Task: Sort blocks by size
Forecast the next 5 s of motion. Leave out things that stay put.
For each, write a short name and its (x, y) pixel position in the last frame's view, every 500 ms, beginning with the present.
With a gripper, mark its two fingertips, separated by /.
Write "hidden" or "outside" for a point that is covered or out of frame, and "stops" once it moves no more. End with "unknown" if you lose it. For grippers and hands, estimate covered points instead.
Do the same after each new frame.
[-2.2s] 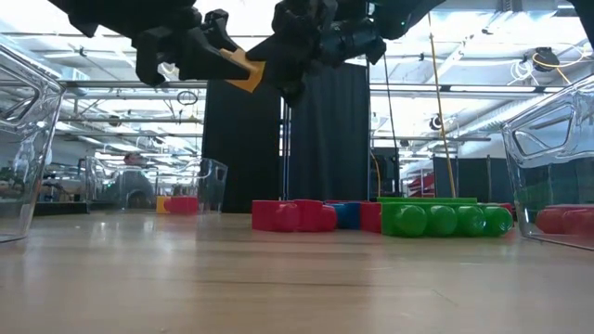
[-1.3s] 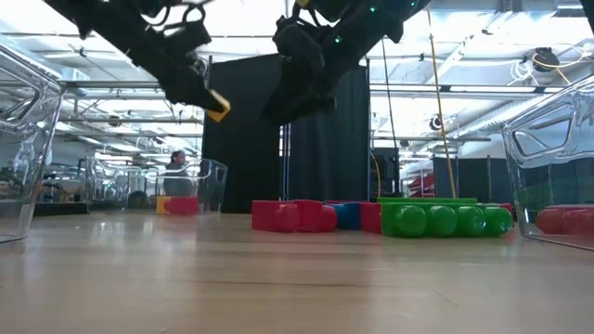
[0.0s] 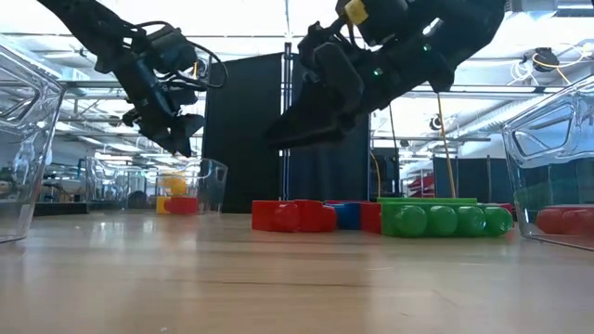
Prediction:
small yellow block: (173, 183) (167, 205) stops
small red block: (276, 216) (276, 216) (276, 216) (276, 216) (276, 216) (274, 215) (263, 202) (259, 145) (250, 96) (246, 79) (244, 72)
wide red block: (313, 215) (313, 215) (313, 215) (314, 215) (320, 216) stops
robot's left gripper: (176, 151)/(189, 155) (191, 141)/(204, 145) (212, 107)/(224, 106) (216, 102)/(228, 101) (217, 101)/(229, 99) (220, 98)/(231, 96) (234, 83)/(235, 87) (236, 53)/(218, 61) (237, 64)/(217, 73) (249, 74)/(228, 85) (254, 67)/(237, 78)
robot's right gripper: (264, 135)/(269, 143) (285, 165)/(288, 165) (272, 172)/(286, 172) (261, 197)/(278, 192) (274, 215)/(285, 209) (272, 216)/(277, 213) (265, 204)/(268, 207) (262, 138)/(262, 150) (252, 78)/(249, 94) (248, 67)/(245, 84) (247, 62)/(243, 79)

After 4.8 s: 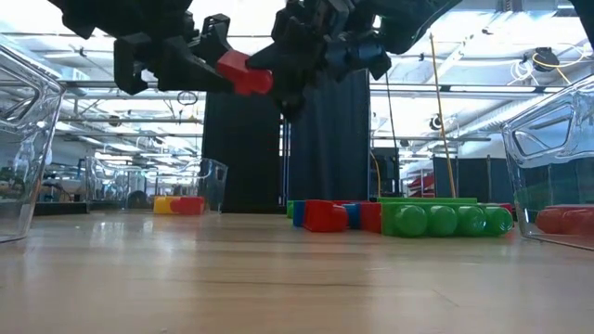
small red block: (244, 72) (244, 71) (239, 81) (221, 92) (196, 116) (182, 137) (177, 152) (174, 167) (169, 184) (165, 201) (164, 204)
robot's left gripper: (252, 74)/(231, 87) (252, 68)/(240, 76) (244, 77)/(242, 83) (225, 91)/(228, 95) (196, 114)/(203, 118) (178, 136)/(185, 140) (177, 146)/(183, 152) (172, 155)/(186, 162) (197, 131)/(211, 133) (203, 112)/(216, 113) (202, 113)/(215, 115)
robot's right gripper: (247, 62)/(244, 79) (247, 62)/(244, 80) (257, 104)/(261, 123) (294, 128)/(301, 136) (301, 128)/(312, 132) (328, 159)/(340, 158) (340, 166)/(350, 164) (414, 161)/(417, 153) (324, 148)/(333, 151) (303, 186)/(321, 190) (300, 212)/(321, 213)

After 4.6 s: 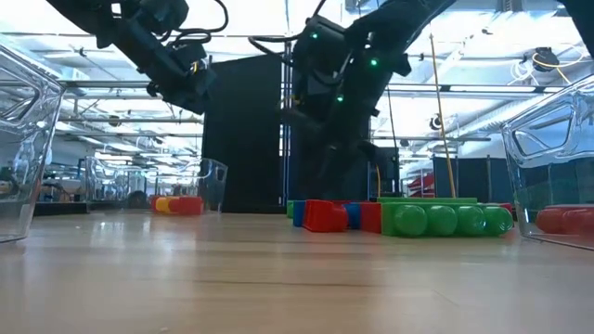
small yellow block: hidden hidden hidden (274, 154) (268, 139) (260, 108) (254, 87) (252, 78) (254, 78) (244, 89) (215, 101)
robot's left gripper: (203, 112)/(216, 114) (202, 113)/(215, 115) (203, 116)/(214, 117) (221, 118)/(224, 118) (233, 93)/(226, 95) (244, 83)/(230, 91) (253, 70)/(237, 84) (262, 70)/(247, 85) (260, 70)/(252, 78) (249, 84)/(247, 89) (213, 99)/(214, 101)
robot's right gripper: (298, 187)/(317, 192) (301, 213)/(321, 214) (308, 212)/(318, 211) (268, 153)/(274, 157) (264, 132)/(265, 141) (253, 87)/(249, 100) (254, 70)/(249, 85) (254, 67)/(248, 82) (255, 67)/(248, 83) (267, 105)/(264, 125) (273, 116)/(270, 134)

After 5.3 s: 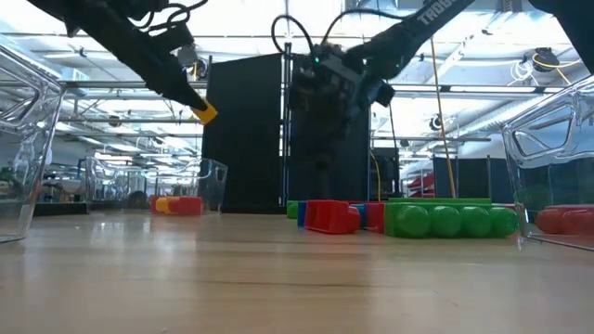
small yellow block: (201, 109) (184, 127) (184, 160) (191, 173) (191, 178) (203, 205) stops
small blue block: (355, 215) (355, 215) (355, 215) (355, 215) (355, 215) (355, 215) (355, 215) (355, 215) (370, 215) stops
long green block: (451, 220) (451, 220) (451, 220) (451, 220) (451, 220) (451, 220) (451, 220) (451, 220) (493, 226) (486, 225) (486, 225)
red block: (393, 218) (393, 218) (393, 218) (393, 218) (393, 218) (393, 218) (393, 218) (393, 218) (417, 223) stops
robot's left gripper: (202, 105)/(204, 107) (183, 125)/(188, 126) (183, 158)/(188, 159) (189, 173)/(195, 173) (189, 177)/(197, 178) (189, 162)/(201, 163) (211, 112)/(220, 108) (219, 103)/(228, 95) (227, 90)/(236, 80) (233, 79)/(241, 69) (234, 76)/(242, 66)
robot's right gripper: (288, 145)/(286, 162) (311, 138)/(309, 154) (327, 104)/(324, 122) (335, 120)/(333, 136) (344, 132)/(342, 146) (371, 170)/(370, 173) (389, 178)/(383, 177) (412, 201)/(399, 197) (417, 169)/(399, 172) (371, 196)/(361, 191) (375, 230)/(363, 223)

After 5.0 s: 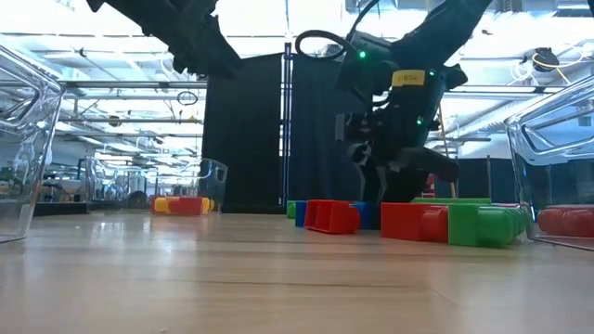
small blue block: (370, 215) (356, 180) (338, 146) (329, 132) (309, 102) (297, 104) (298, 117) (300, 121) (300, 120) (298, 120) (303, 115)
robot's left gripper: (234, 76)/(242, 66) (240, 75)/(243, 67) (253, 67)/(239, 67) (274, 82)/(261, 92) (277, 78)/(263, 92) (281, 67)/(268, 82) (300, 95)/(287, 114) (305, 110)/(292, 131) (305, 110)/(298, 121) (301, 110)/(297, 118) (298, 108)/(297, 115)
robot's right gripper: (375, 230)/(363, 223) (370, 210)/(362, 207) (336, 147)/(330, 154) (327, 132)/(321, 141) (307, 99)/(301, 111) (293, 100)/(288, 113) (294, 118)/(289, 130) (295, 116)/(289, 128) (294, 112)/(288, 125) (289, 114)/(283, 130) (296, 110)/(293, 125)

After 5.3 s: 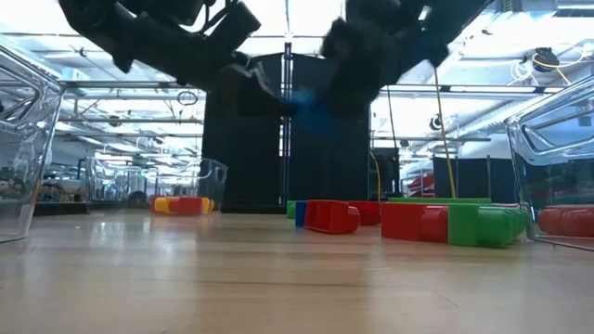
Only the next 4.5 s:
small blue block: (311, 111) (291, 206) (235, 212) (235, 212) (235, 212) (235, 212) (222, 187) (205, 157) (188, 126) (156, 157)
robot's left gripper: (293, 106)/(294, 111) (262, 87)/(263, 91) (232, 112)/(236, 115) (231, 156)/(236, 153) (232, 192)/(241, 195) (231, 206)/(237, 215) (230, 203)/(238, 206) (218, 134)/(231, 136) (180, 128)/(195, 132) (142, 158)/(158, 161)
robot's right gripper: (312, 117)/(311, 128) (350, 117)/(350, 125) (394, 85)/(393, 97) (401, 87)/(401, 97) (402, 89)/(402, 98) (402, 89)/(402, 98) (406, 94)/(406, 102) (428, 117)/(427, 124) (432, 121)/(431, 127) (432, 121)/(431, 127)

